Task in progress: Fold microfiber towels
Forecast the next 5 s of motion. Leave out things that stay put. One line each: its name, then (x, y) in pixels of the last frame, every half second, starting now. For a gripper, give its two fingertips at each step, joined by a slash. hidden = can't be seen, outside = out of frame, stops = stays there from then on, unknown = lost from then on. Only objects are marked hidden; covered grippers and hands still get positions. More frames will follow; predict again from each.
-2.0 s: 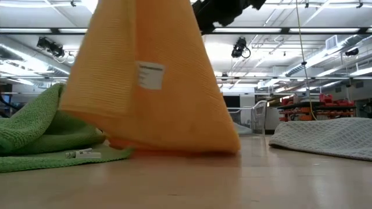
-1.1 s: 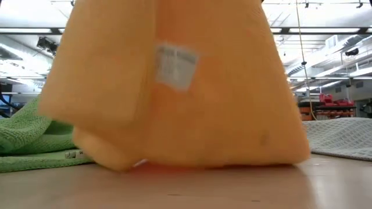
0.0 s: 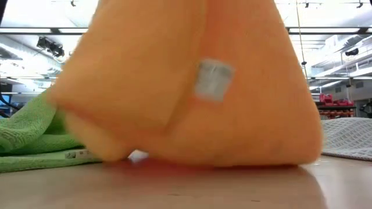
orange microfiber towel: (186, 78) (200, 78) (203, 81) (177, 92) (189, 90) (196, 90) (198, 90) (200, 86) stops
robot's right gripper: outside outside outside (217, 15)/(215, 16) outside (195, 11)/(195, 18) (200, 37)/(201, 42) (210, 75)/(212, 77) (217, 47)/(219, 50) (217, 46)/(219, 51) (211, 53)/(214, 58)

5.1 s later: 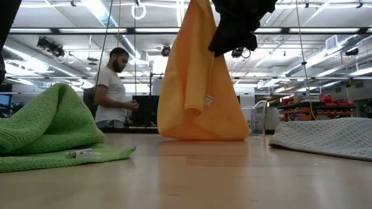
orange microfiber towel: (201, 84) (198, 83) (198, 82) (199, 80) (200, 74) (201, 69) (207, 67) (221, 69) (228, 71) (239, 79) (244, 85)
robot's left gripper: outside outside outside (192, 1)/(192, 1) (191, 12)/(191, 12) (187, 8)/(187, 8) (177, 8)/(177, 8) (182, 7)/(182, 4) (184, 4)/outside (193, 7)/outside (193, 9)/outside
robot's right gripper: (210, 51)/(213, 56) (201, 54)/(205, 59) (204, 54)/(204, 54) (228, 44)/(228, 45) (257, 4)/(257, 4) outside outside outside outside outside outside

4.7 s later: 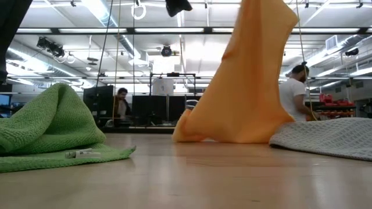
orange microfiber towel: (246, 82) (242, 86) (236, 87) (235, 87) (237, 86) (239, 83) (232, 78) (215, 69) (187, 71) (189, 66) (178, 69)
robot's left gripper: (190, 9)/outside (201, 12)/outside (216, 24)/(220, 14) (222, 29)/(229, 22) (221, 41)/(228, 36) (216, 48)/(221, 46) (205, 36)/(206, 36) outside outside outside outside
robot's right gripper: outside outside (241, 1)/(241, 1) outside outside outside outside outside (232, 20)/(232, 20) (231, 14)/(231, 14) (227, 6)/(226, 8)

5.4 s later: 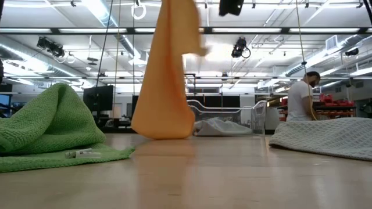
orange microfiber towel: (167, 75) (165, 78) (166, 78) (162, 73) (162, 72) (163, 72) (163, 71) (158, 74) stops
robot's right gripper: (222, 11)/(221, 16) (178, 3)/(179, 14) (175, 11)/(177, 22) (163, 16)/(165, 26) (161, 26)/(164, 35) (168, 33)/(171, 40) (175, 38)/(178, 44) (170, 31)/(172, 38) (163, 19)/(164, 27) (156, 28)/(158, 35) (152, 35)/(154, 41)

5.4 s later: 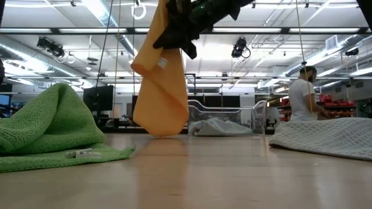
orange microfiber towel: (160, 74) (180, 74) (199, 73) (218, 72) (214, 62) (204, 65) (198, 73) (201, 86) (200, 80) (212, 70) (199, 74)
robot's left gripper: outside outside outside (185, 16)/(185, 16) (182, 2)/(182, 2) (169, 10)/(169, 10) (159, 19)/(159, 19) (148, 50)/(148, 50) (154, 31)/(154, 31) (163, 17)/(163, 17) (156, 23)/(156, 23)
robot's right gripper: (155, 47)/(155, 47) (160, 35)/(160, 35) (203, 29)/(203, 29) (258, 24)/(258, 24) (245, 14)/(245, 14) (235, 18)/(235, 18) (240, 19)/(240, 19) (253, 36)/(253, 36) (256, 32)/(256, 32) (246, 12)/(246, 12) (237, 20)/(237, 20)

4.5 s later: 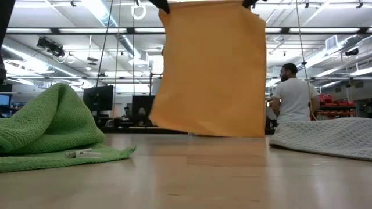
orange microfiber towel: (212, 70) (199, 74) (202, 75) (197, 77) (200, 89) (203, 107) (201, 119) (198, 126) (191, 129) (183, 130) (177, 131)
robot's left gripper: (163, 17)/(163, 17) (156, 23)/(156, 23) (157, 28)/(157, 28) (148, 18)/(149, 18) (132, 61)/(132, 61) (136, 86)/(136, 86) (147, 107)/(147, 107) (145, 115)/(146, 116) (130, 116)/(132, 117) (143, 115)/(148, 117) (133, 115)/(142, 118)
robot's right gripper: (246, 12)/(246, 12) (237, 20)/(237, 20) (233, 23)/(233, 23) (243, 16)/(243, 16) (269, 42)/(269, 42) (251, 84)/(251, 84) (248, 103)/(248, 103) (247, 118)/(247, 118) (250, 118)/(251, 119) (229, 111)/(232, 113) (232, 130)/(233, 130)

